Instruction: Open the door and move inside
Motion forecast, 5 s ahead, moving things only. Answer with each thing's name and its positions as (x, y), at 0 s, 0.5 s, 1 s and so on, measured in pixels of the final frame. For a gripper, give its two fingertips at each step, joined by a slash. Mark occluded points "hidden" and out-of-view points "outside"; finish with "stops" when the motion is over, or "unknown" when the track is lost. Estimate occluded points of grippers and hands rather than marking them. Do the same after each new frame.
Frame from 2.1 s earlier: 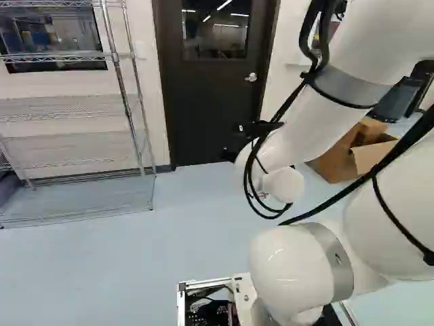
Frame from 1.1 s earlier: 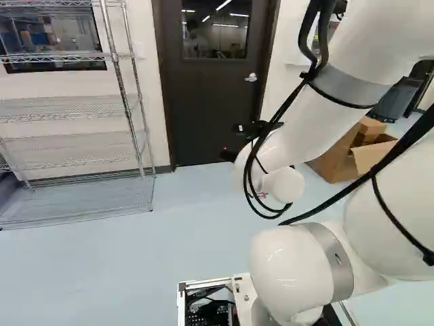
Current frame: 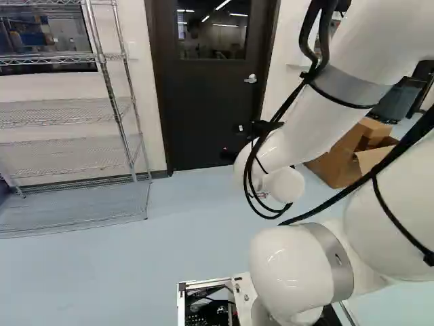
dark door with window: (210, 82) (207, 84) (204, 86) (201, 88) (197, 91) (192, 94) (187, 96) (182, 99) (176, 103) (170, 106) (168, 109)

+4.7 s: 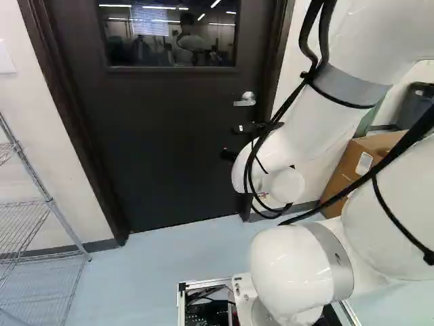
robot's right gripper: (225, 148)/(254, 146) (225, 146)/(254, 145) (221, 135)/(249, 133) (215, 124)/(243, 122) (215, 115)/(243, 114) (215, 107)/(244, 106) (214, 97)/(243, 96) (212, 92)/(240, 91) (211, 94)/(238, 94) (208, 101)/(234, 100) (208, 108)/(234, 107)

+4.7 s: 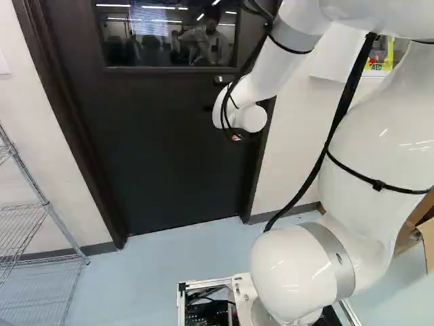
robot's right gripper: (208, 104)/(234, 103) (208, 111)/(233, 110) (208, 118)/(233, 117) (209, 121)/(234, 119) (215, 118)/(241, 117) (217, 112)/(245, 111) (218, 104)/(246, 103) (220, 94)/(248, 94) (220, 88)/(247, 89) (217, 96)/(243, 96) (216, 103)/(242, 103)

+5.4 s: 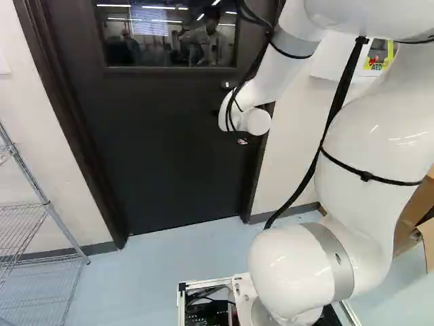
dark door with window: (168, 109) (167, 109) (167, 108) (166, 108) (165, 107) (162, 106) (159, 105) (159, 105) (158, 104) (154, 103) (150, 102)
robot's right gripper: (216, 109)/(241, 109) (216, 116)/(241, 115) (215, 117)/(240, 117) (216, 113)/(239, 114) (213, 110)/(236, 111) (207, 108)/(229, 109) (204, 107)/(225, 108) (195, 109)/(217, 108) (181, 112)/(202, 108) (173, 112)/(193, 107) (169, 111)/(188, 105)

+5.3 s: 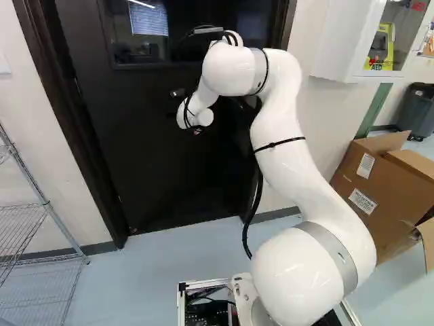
robot's right gripper: (168, 111)/(188, 105) (170, 114)/(190, 108) (172, 117)/(193, 110) (177, 119)/(199, 113) (184, 121)/(207, 116) (193, 123)/(217, 119) (202, 125)/(228, 122) (211, 129)/(237, 126) (216, 130)/(243, 127) stops

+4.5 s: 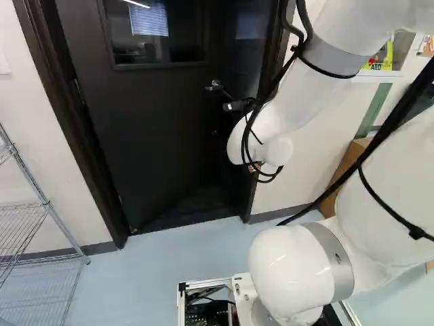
dark door with window: (146, 101) (149, 102) (152, 103) (155, 104) (161, 106) (167, 108) (173, 110) (179, 113) (186, 115) (191, 116) (192, 117)

